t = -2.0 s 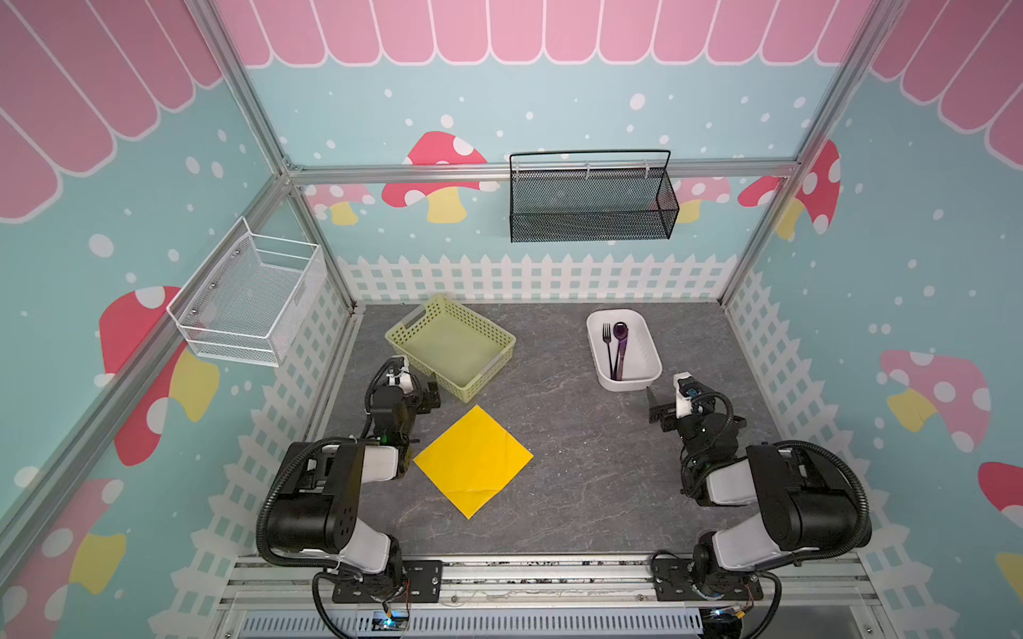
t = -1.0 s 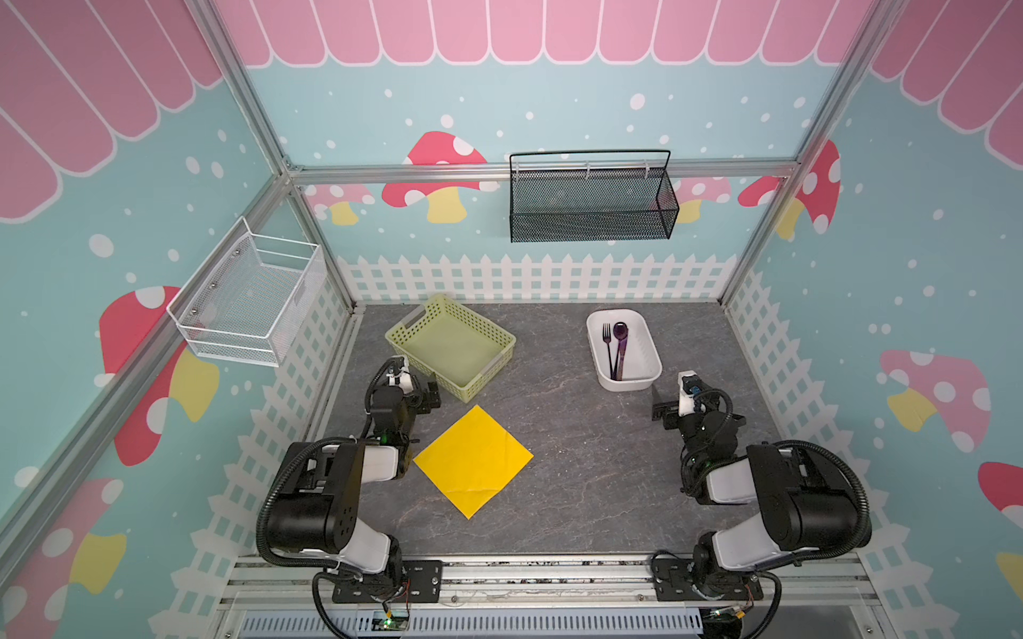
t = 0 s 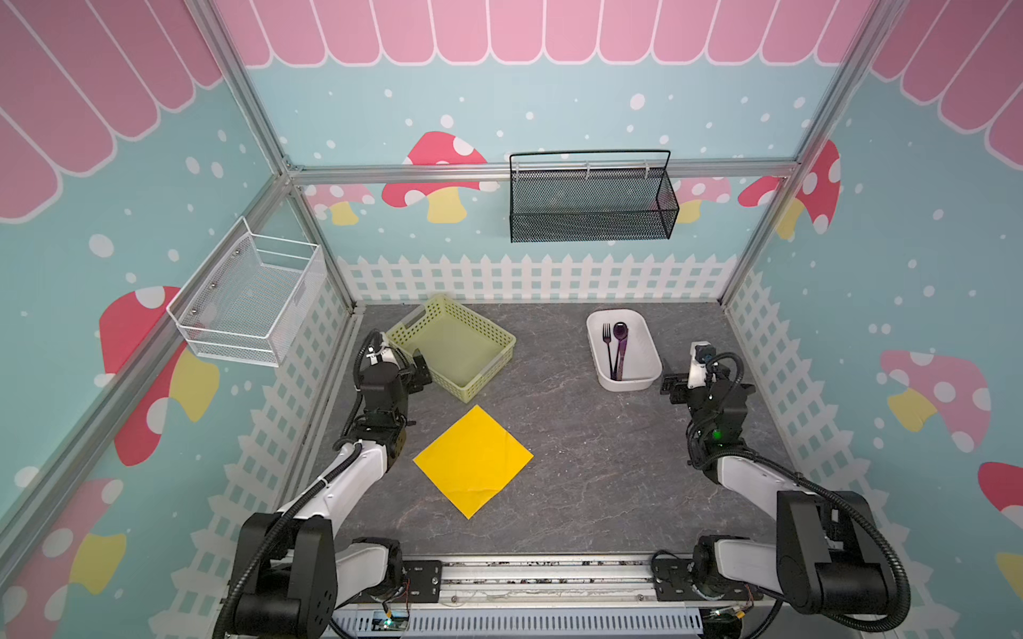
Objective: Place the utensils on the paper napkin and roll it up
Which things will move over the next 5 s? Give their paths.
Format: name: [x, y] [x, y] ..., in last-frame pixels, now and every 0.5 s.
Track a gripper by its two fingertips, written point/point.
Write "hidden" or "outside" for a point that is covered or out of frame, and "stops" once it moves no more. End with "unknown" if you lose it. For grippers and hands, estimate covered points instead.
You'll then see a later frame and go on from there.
yellow paper napkin: [473, 460] [473, 460] [473, 460] [473, 460] [486, 459] [515, 455] [539, 446] [548, 446] stops
robot's left gripper: [378, 363]/[418, 352] [422, 390]/[450, 381] [419, 390]/[450, 383] [412, 388]/[443, 381] [408, 388]/[439, 380] [406, 388]/[438, 381] stops
robot's right gripper: [665, 360]/[704, 358] [605, 378]/[633, 371] [536, 413]/[556, 410] [491, 450]/[510, 448] [486, 455]/[507, 453] [526, 452]/[548, 449] [557, 439]/[578, 436] [559, 441]/[579, 440] [559, 437]/[580, 437] [573, 359]/[596, 359] [607, 346]/[625, 348]

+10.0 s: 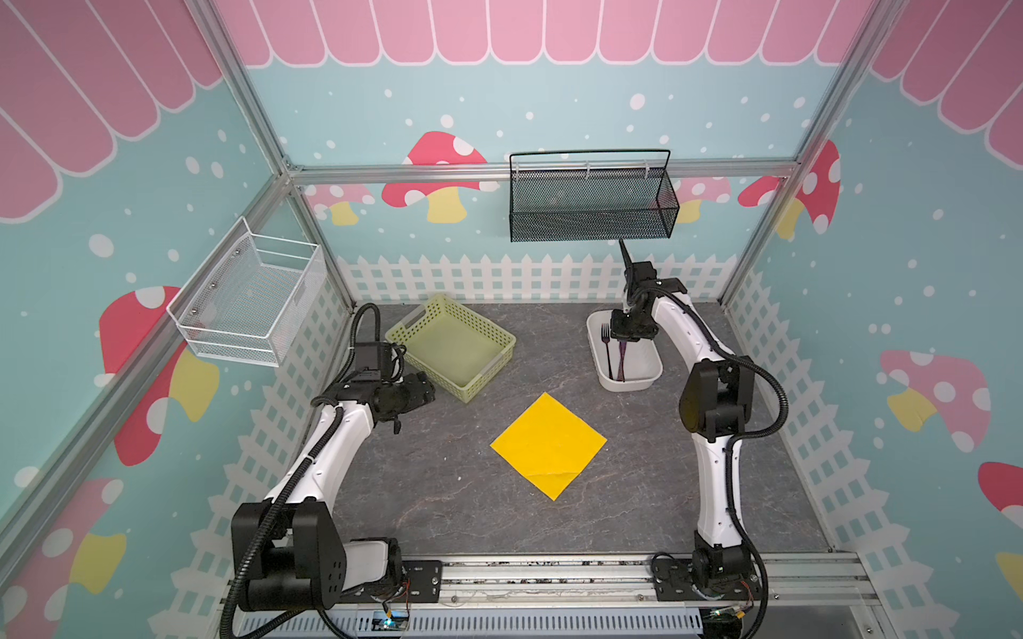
purple spoon: [622, 342] [599, 358] [563, 409] [543, 438] [542, 433] [543, 435] [543, 435] [534, 431] stops
robot's right gripper: [620, 338]/[620, 338] [596, 351]/[597, 351] [557, 397]/[557, 397] [540, 426]/[541, 426] [541, 419]/[541, 419] [543, 424]/[544, 424] [541, 422]/[545, 422] [529, 414]/[539, 414] [524, 414]/[533, 414] [529, 420]/[536, 419] [532, 421]/[535, 421]

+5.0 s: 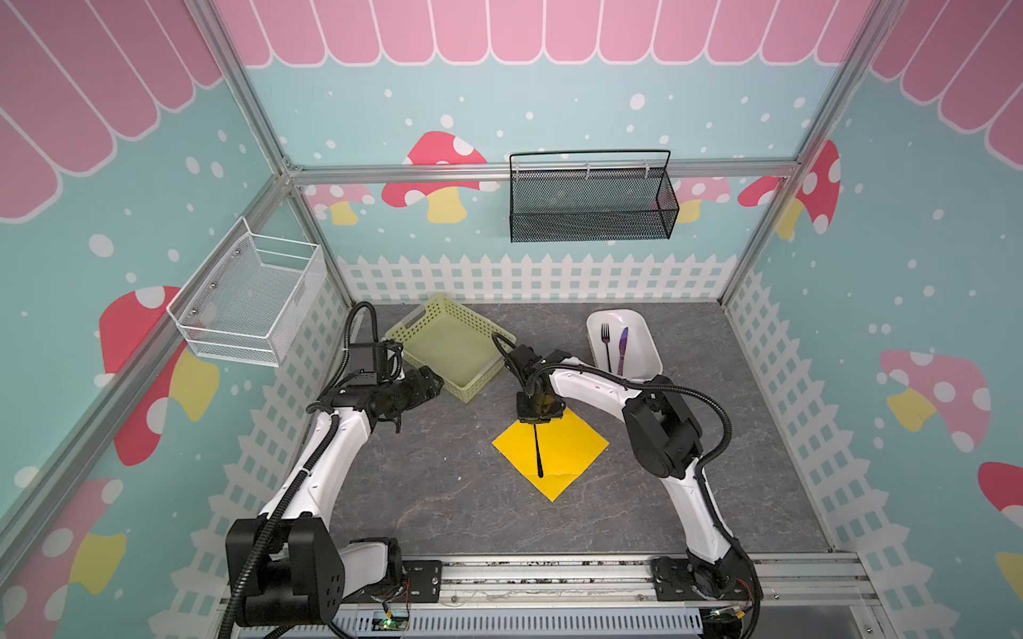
robot's left gripper: [414, 396]/[441, 382] [414, 396]/[441, 382] [414, 396]/[441, 382] [414, 396]/[441, 382] [413, 396]/[440, 382] [410, 396]/[437, 381] [409, 391]/[436, 376] [429, 367]/[458, 358] stops
robot's right gripper: [532, 421]/[535, 421] [539, 422]/[540, 422] [545, 419]/[547, 419] [542, 418]/[543, 418] [539, 418]/[543, 418] [538, 411]/[546, 412] [557, 371]/[565, 372] [605, 352]/[612, 353] stops

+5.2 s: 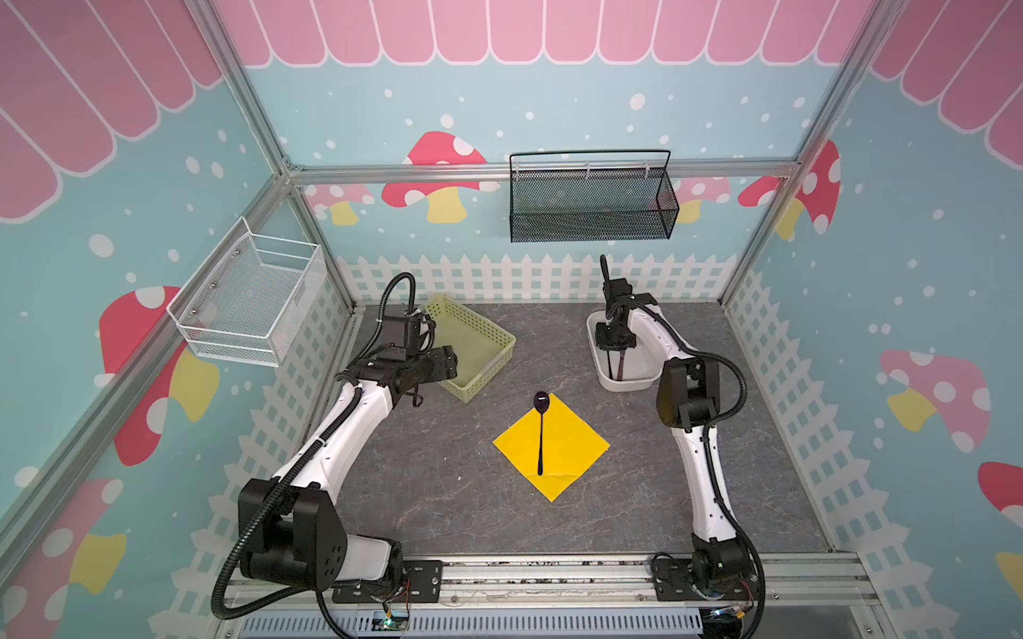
dark purple fork: [607, 348] [607, 348] [608, 348] [609, 348] [614, 345] [612, 355] [597, 393] [575, 423] [558, 425] stops
robot's right gripper: [605, 347]/[611, 347] [607, 347]/[611, 348] [607, 347]/[608, 347] [608, 346]/[609, 346] [612, 335]/[612, 335] [611, 344]/[612, 344] [601, 375]/[602, 375] [568, 410]/[569, 411] [555, 410]/[556, 410] stops

